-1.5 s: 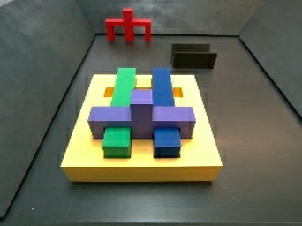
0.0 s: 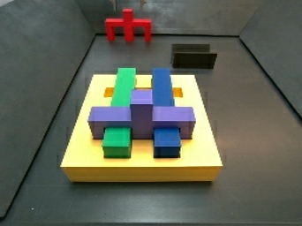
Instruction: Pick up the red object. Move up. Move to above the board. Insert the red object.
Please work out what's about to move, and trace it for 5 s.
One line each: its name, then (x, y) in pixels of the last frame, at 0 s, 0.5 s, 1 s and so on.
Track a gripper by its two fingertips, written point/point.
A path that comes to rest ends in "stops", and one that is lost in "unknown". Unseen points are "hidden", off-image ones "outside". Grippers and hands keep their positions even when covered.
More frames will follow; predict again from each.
red three-pronged block: (128, 25) (127, 25) (126, 24) (126, 24) (126, 22) (126, 14) hidden hidden hidden hidden (198, 0)
robot gripper: (115, 11)/(142, 11) (117, 13)/(137, 14) (119, 16)/(133, 16) (120, 17)/(132, 17) (120, 15)/(132, 16) (120, 6)/(133, 6) outside outside outside outside outside

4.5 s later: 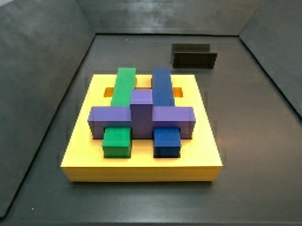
red three-pronged block: hidden (198, 0) (161, 2) (153, 12) (155, 25) (153, 36) (149, 48) (147, 55) (143, 59) (142, 68) (143, 72)
robot gripper: outside outside outside outside (143, 19)/(169, 19) (139, 26)/(166, 25) (136, 39)/(160, 38) (134, 47)/(158, 46) (131, 52)/(154, 51) (131, 61)/(154, 60) (132, 65)/(154, 64)

